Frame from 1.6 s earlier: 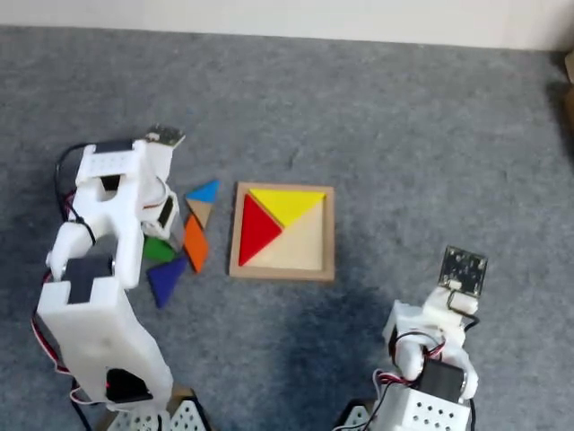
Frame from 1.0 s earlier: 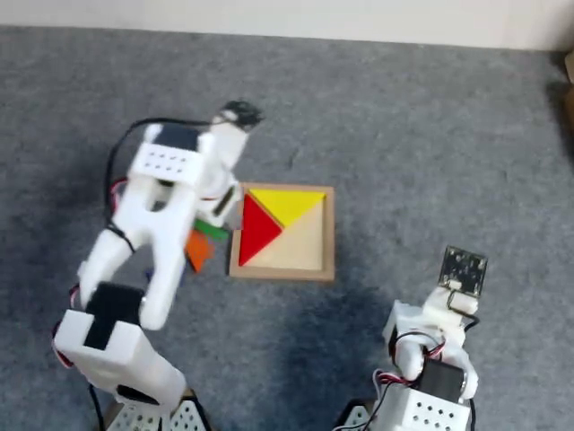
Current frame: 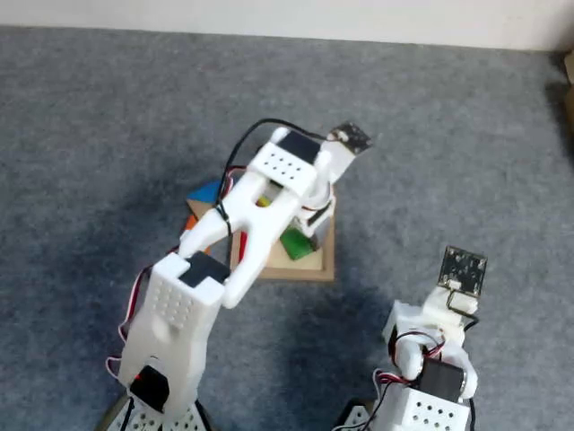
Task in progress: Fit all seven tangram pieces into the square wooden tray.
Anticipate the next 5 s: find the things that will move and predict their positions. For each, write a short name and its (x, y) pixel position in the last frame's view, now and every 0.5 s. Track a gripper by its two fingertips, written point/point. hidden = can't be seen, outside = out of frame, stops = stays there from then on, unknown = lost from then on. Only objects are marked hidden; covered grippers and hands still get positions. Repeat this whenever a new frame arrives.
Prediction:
small tan triangle: (200, 211) (200, 211) (200, 211) (200, 211) (200, 211) (200, 212) (198, 209) (193, 201) (188, 193) hidden hidden
left gripper: (315, 249)/(287, 231) (307, 230)/(279, 214) (298, 212)/(270, 196) (282, 202)/(255, 188) (255, 204)/(227, 193) (228, 207)/(200, 199) (210, 207)/(184, 200) (206, 203)/(183, 194) (202, 199)/(182, 188) (227, 199)/(208, 187) (261, 200)/(240, 186)

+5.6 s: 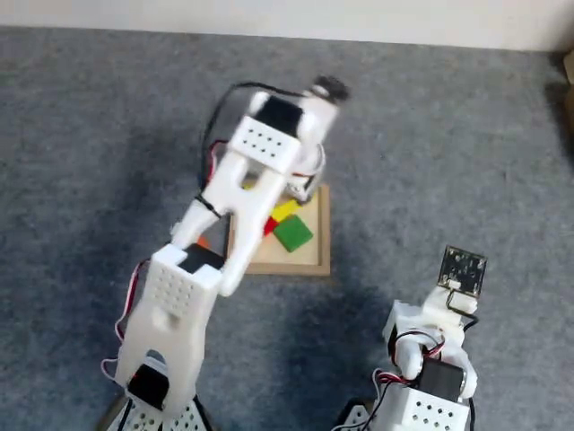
small tan triangle: hidden (282, 191) (271, 204) (264, 213) (270, 229) (272, 241) (273, 248) (272, 248) (267, 251) stops
left gripper: (300, 201)/(279, 186) (296, 193)/(274, 189) (284, 203)/(262, 203) (278, 206)/(255, 212) (282, 216)/(258, 224) (277, 206)/(253, 211) (280, 207)/(258, 208) (289, 221)/(270, 219) (272, 224)/(256, 224) (272, 229)/(257, 226) (273, 233)/(258, 228)

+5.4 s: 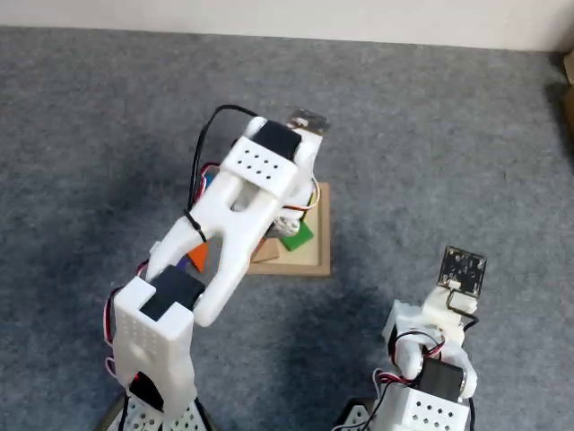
small tan triangle: (267, 251) (267, 251) (267, 251) (267, 251) (266, 250) (262, 247) (260, 245) (260, 242) stops
left gripper: (274, 237)/(259, 230) (274, 240)/(260, 232) (274, 261)/(261, 251) (277, 269)/(265, 258) (278, 262)/(265, 252) (274, 258)/(261, 248) (266, 245)/(253, 236) (257, 230)/(245, 221) (259, 230)/(247, 220) (261, 237)/(249, 227) (247, 228)/(235, 218)

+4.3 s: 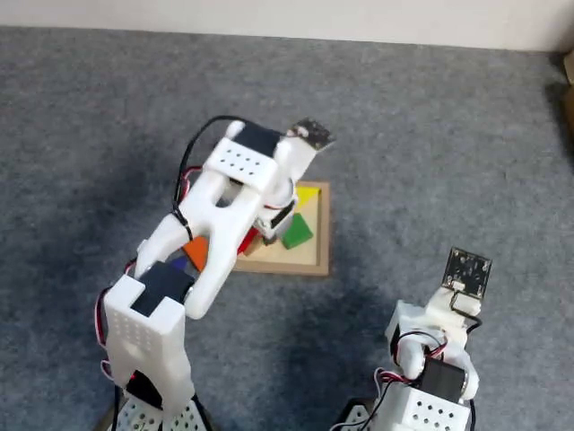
small tan triangle: (259, 240) (259, 240) (256, 234) (253, 229) (251, 226) (251, 226) (253, 235) (254, 247) stops
left gripper: (270, 242)/(257, 233) (248, 229)/(236, 219) (246, 226)/(234, 217) (245, 224)/(233, 215) (253, 220)/(241, 211) (264, 217)/(251, 207) (267, 228)/(255, 219) (269, 223)/(257, 214) (263, 218)/(251, 209) (285, 231)/(272, 221) (284, 239)/(272, 228)

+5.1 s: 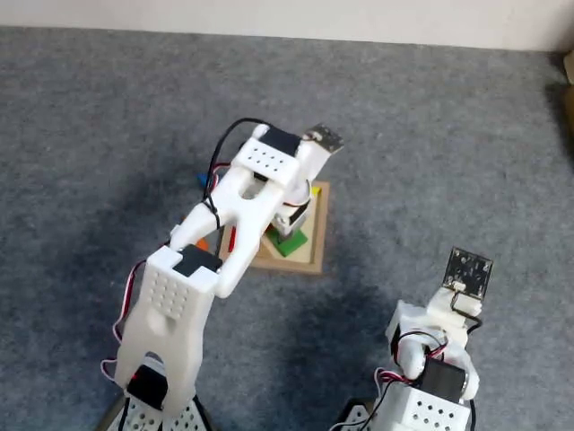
left gripper: (283, 240)/(271, 229) (268, 235)/(257, 224) (250, 227)/(236, 212) (232, 218)/(216, 199) (213, 209)/(196, 187) (216, 204)/(198, 176) (215, 201)/(201, 173) (209, 206)/(198, 175) (208, 211)/(194, 177) (216, 204)/(199, 171) (219, 203)/(202, 172)

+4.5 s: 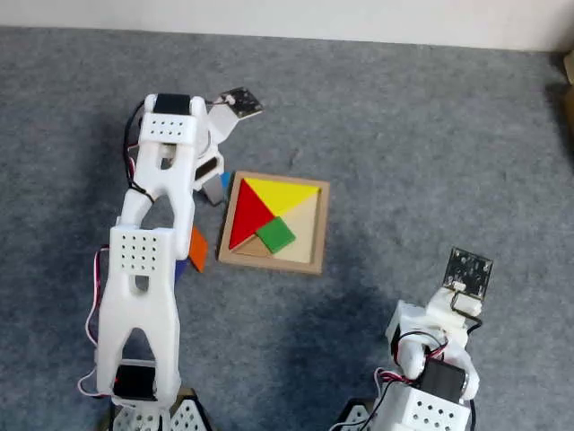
small light blue triangle: (219, 182) hidden hidden hidden hidden hidden hidden hidden (303, 233) (306, 254) (306, 254)
left gripper: (216, 204)/(199, 171) (219, 203)/(202, 172) (223, 201)/(205, 173) (224, 200)/(211, 176) (234, 189)/(222, 168) (279, 209)/(268, 191) (298, 231)/(293, 212) (288, 242)/(293, 220) (291, 239)/(296, 217) (302, 236)/(298, 214) (305, 254)/(298, 233)

